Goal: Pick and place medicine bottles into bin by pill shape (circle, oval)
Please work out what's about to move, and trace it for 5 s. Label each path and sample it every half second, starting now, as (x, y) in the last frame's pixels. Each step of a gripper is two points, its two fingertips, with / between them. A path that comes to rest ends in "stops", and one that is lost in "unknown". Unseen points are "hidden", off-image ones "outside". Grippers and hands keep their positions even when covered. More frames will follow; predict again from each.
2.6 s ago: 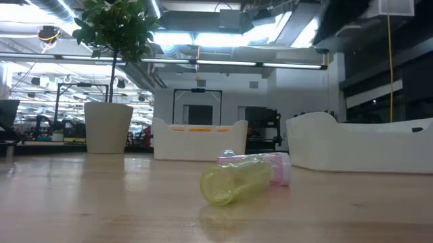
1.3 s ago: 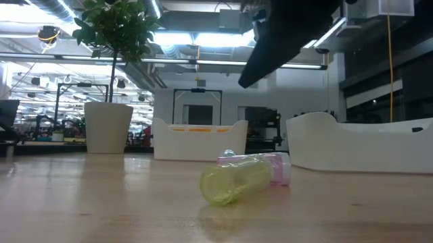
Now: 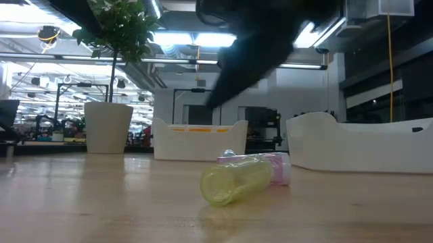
robot's left gripper: (104, 37)/(101, 33) (104, 34)/(100, 29) (117, 16)/(117, 9) stops
robot's right gripper: (210, 99)/(206, 107) (216, 117)/(207, 116) (233, 138)/(217, 131) (236, 164)/(219, 154) (242, 167)/(231, 163) (228, 177)/(224, 173) (231, 141)/(227, 140) (256, 105)/(251, 106) (283, 117)/(275, 118) (325, 169)/(306, 151) (316, 185)/(306, 168)

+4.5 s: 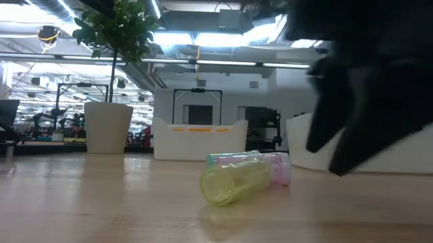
pink translucent medicine bottle: (254, 169) (254, 169) (254, 169) (253, 169) (272, 157) (304, 137) (336, 117) (366, 122) hidden hidden hidden
robot's right gripper: (325, 169)/(306, 151) (316, 185)/(306, 168) (276, 178)/(277, 164) (265, 178)/(265, 170) (272, 158)/(271, 153) (324, 81)/(318, 77) (362, 102)/(354, 96) (378, 121)/(370, 117) (380, 137)/(371, 135) stops

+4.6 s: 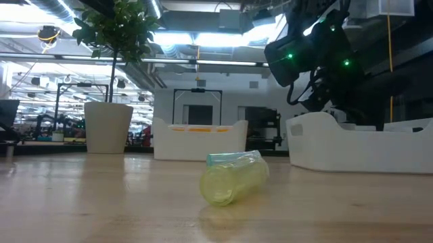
teal translucent medicine bottle: (233, 164) (233, 164) (233, 164) (233, 164) (233, 164) (233, 164) (233, 164) (229, 164) (222, 165) (221, 165) (231, 128)
robot's right gripper: (379, 138)/(368, 135) (378, 138)/(368, 135) (374, 140)/(363, 138) (349, 117)/(341, 115) (310, 72)/(301, 77) (221, 78)/(215, 84) (251, 141)/(245, 137) (249, 161)/(243, 154) (240, 168)/(235, 161) (233, 173)/(228, 165) (245, 138)/(241, 133)

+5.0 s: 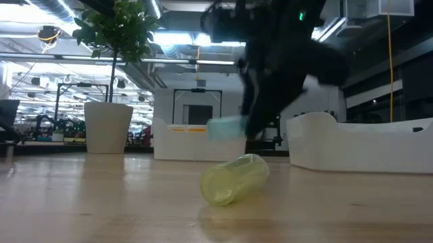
teal translucent medicine bottle: (231, 128) (266, 111) (301, 95) (342, 95) (351, 114) (346, 117) (340, 122) hidden hidden hidden hidden
robot's right gripper: (245, 138)/(241, 133) (297, 67)/(290, 63) (307, 86)/(300, 83) (357, 95)/(349, 93) (367, 114)/(360, 111) (352, 121)/(347, 120) (340, 122)/(335, 122) (347, 129)/(341, 128) (345, 129)/(338, 129) (359, 134)/(351, 133) (357, 135)/(349, 133)

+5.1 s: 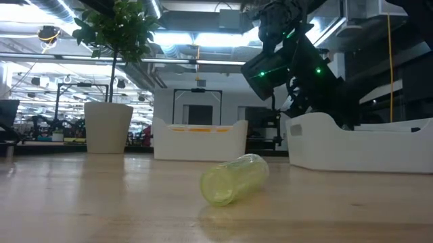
robot's left gripper: (115, 17)/(114, 8) (115, 17)/(114, 8) (115, 17)/(114, 8) (115, 17)/(114, 8) (115, 17)/(114, 8) (115, 17)/(113, 9) (123, 24)/(126, 16) (134, 42)/(142, 38) (138, 48)/(149, 46) stops
robot's right gripper: (358, 135)/(349, 133) (356, 136)/(346, 135) (357, 135)/(348, 134) (356, 134)/(350, 133) (352, 129)/(347, 128) (347, 64)/(346, 64) (344, 47)/(345, 49) (377, 84)/(377, 85) (349, 95)/(352, 96) (342, 110)/(351, 109) (336, 112)/(351, 112)

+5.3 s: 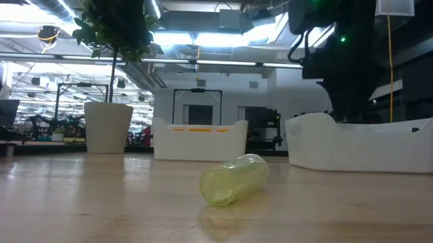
white plastic bin: (362, 144) (361, 144) (361, 144) (361, 144) (356, 144) (354, 144) (355, 144) (355, 144) (354, 144) (349, 144) (346, 144)
robot's right gripper: (338, 123)/(352, 121) (331, 142)/(344, 138) (329, 155)/(341, 149) (328, 155)/(342, 149) (337, 148)/(345, 140) (329, 140)/(341, 134) (333, 131)/(350, 124) (334, 150)/(350, 143) (332, 160)/(350, 154) (328, 158)/(345, 153) (324, 153)/(341, 148)

